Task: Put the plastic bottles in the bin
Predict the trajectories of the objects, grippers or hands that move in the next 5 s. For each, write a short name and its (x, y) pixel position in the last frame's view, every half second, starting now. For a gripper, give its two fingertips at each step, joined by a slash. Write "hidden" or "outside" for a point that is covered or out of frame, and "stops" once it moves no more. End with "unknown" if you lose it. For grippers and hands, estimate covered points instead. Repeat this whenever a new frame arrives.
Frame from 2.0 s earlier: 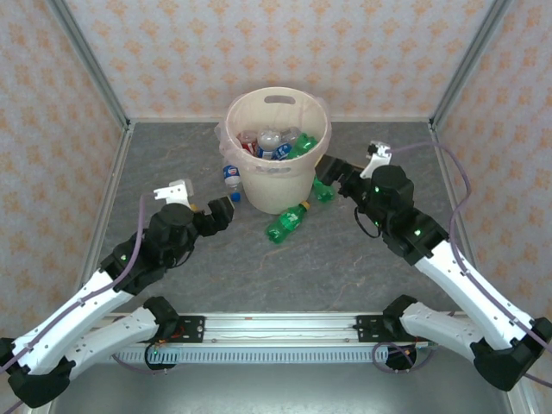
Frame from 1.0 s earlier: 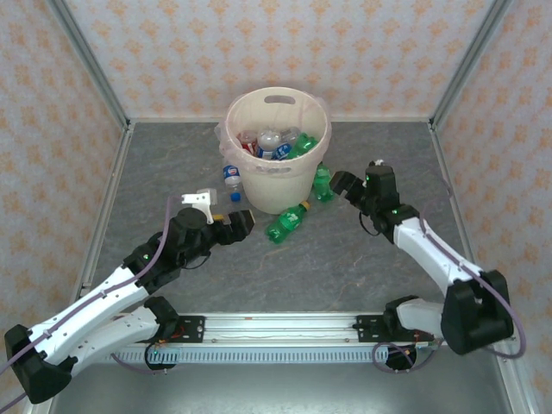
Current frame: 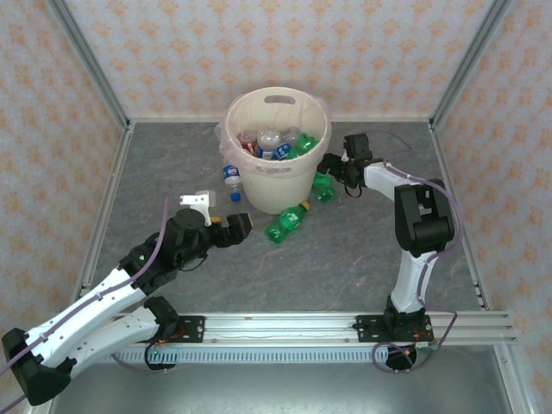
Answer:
green plastic bottle with yellow cap: (322, 181) (326, 185) (333, 192) (335, 196) (335, 195) (338, 194) (349, 194) (351, 165) (326, 125) (299, 126) (283, 145)
robot's left gripper: (220, 219)/(247, 216) (217, 219)/(245, 216) (214, 220)/(241, 218) (210, 222)/(237, 220) (207, 224)/(235, 221) (204, 224)/(232, 222) (183, 221)/(210, 214) (160, 222)/(185, 210) (162, 222)/(187, 211) (163, 224)/(188, 213) (166, 221)/(191, 210)
robot's right gripper: (320, 167)/(340, 176) (323, 173)/(344, 182) (331, 183)/(352, 191) (326, 191)/(348, 197) (329, 195)/(351, 200) (329, 191)/(347, 195) (339, 193)/(355, 198) (346, 150)/(364, 157) (318, 106)/(336, 112) (281, 96)/(304, 105) (278, 100)/(310, 110)

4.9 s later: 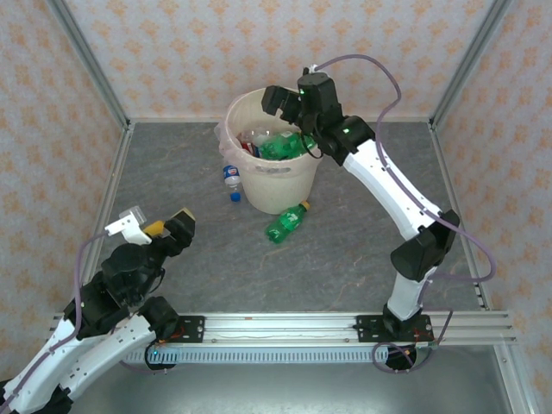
clear plastic bottle with blue cap: (230, 173) (230, 173) (230, 173) (230, 173) (230, 172) (229, 171) (225, 173) (214, 177) (200, 158) (188, 131) (230, 102)
robot's left gripper: (162, 222)/(187, 210) (180, 218)/(208, 207) (186, 209)/(213, 194) (192, 206)/(215, 191) (211, 181)/(229, 170) (219, 179)/(236, 169) (220, 178)/(236, 169) (217, 181)/(228, 175) (201, 159)/(213, 152) (177, 124)/(189, 117) (219, 90)/(235, 83)
robot's right gripper: (270, 96)/(302, 106) (309, 123)/(340, 131) (335, 184)/(365, 189) (331, 211)/(356, 214) (327, 211)/(351, 213) (327, 211)/(351, 214) (327, 211)/(351, 216) (330, 209)/(353, 215) (329, 210)/(352, 212) (320, 211)/(338, 206) (318, 205)/(334, 200)

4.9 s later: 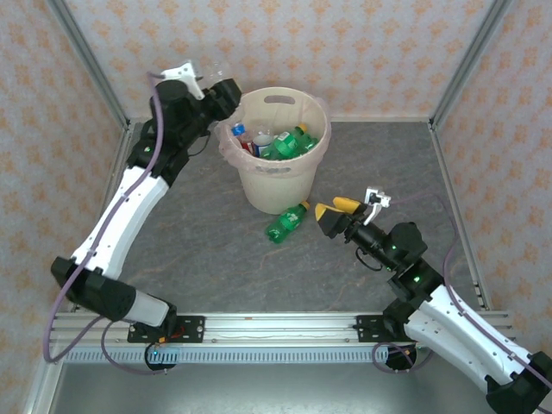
clear plastic bottle with blue cap: (226, 97) (257, 128) (267, 141) (262, 142) stops
green plastic bottle with yellow cap: (286, 223) (286, 223) (286, 223) (286, 223) (286, 223) (286, 223) (291, 221) (296, 219) (301, 217) (305, 217) (313, 216)
robot's left gripper: (218, 90)/(234, 83) (239, 99)/(265, 92) (234, 102)/(267, 94) (232, 144)/(265, 142) (224, 210)/(252, 211) (244, 228)/(271, 231) (266, 227)/(291, 233) (283, 227)/(307, 234) (285, 224)/(309, 231) (292, 225)/(308, 230) (302, 225)/(319, 231)
robot's right gripper: (318, 205)/(334, 199) (322, 201)/(340, 197) (323, 200)/(341, 197) (322, 202)/(341, 201) (326, 205)/(346, 206) (327, 210)/(348, 212) (332, 213)/(353, 215) (333, 215)/(354, 217) (336, 218)/(357, 220) stops

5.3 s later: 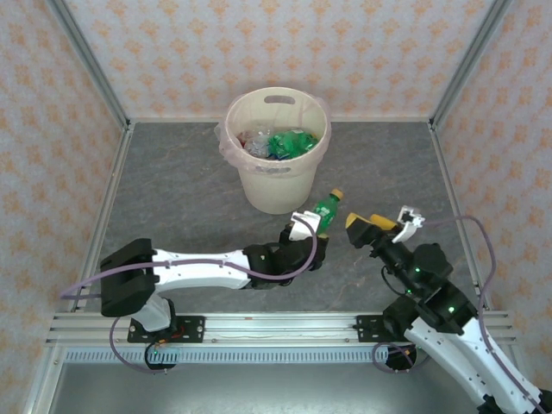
green plastic bottle with yellow cap: (320, 217) (316, 171) (296, 125) hidden hidden (275, 121) stops
robot's left gripper: (302, 227)/(321, 234) (301, 194)/(323, 200) (270, 135)/(294, 138) (261, 115)/(283, 121) (255, 106)/(290, 116) (236, 106)/(275, 110) (172, 160)/(210, 152) (157, 198)/(192, 187) (129, 208)/(160, 192) (140, 206)/(168, 191) (143, 201)/(173, 188)
robot's right gripper: (350, 214)/(371, 216) (361, 216)/(379, 215) (351, 208)/(367, 202) (345, 203)/(363, 196) (347, 203)/(365, 196) (348, 201)/(367, 196) (345, 194)/(369, 196) (360, 190)/(388, 202) (366, 194)/(398, 205) (384, 187)/(414, 201) (389, 191)/(418, 205)

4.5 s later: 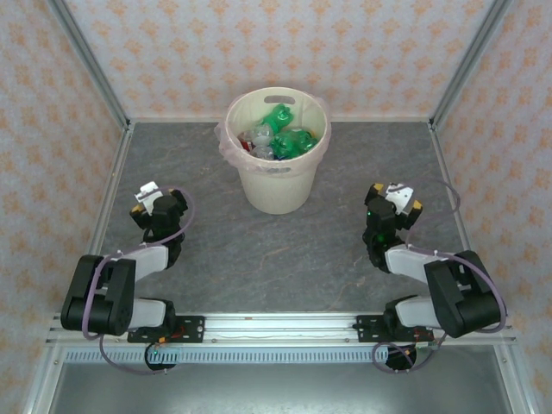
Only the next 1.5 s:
robot's left gripper: (140, 206)/(168, 191) (143, 201)/(172, 188) (147, 198)/(176, 187) (147, 197)/(177, 187)

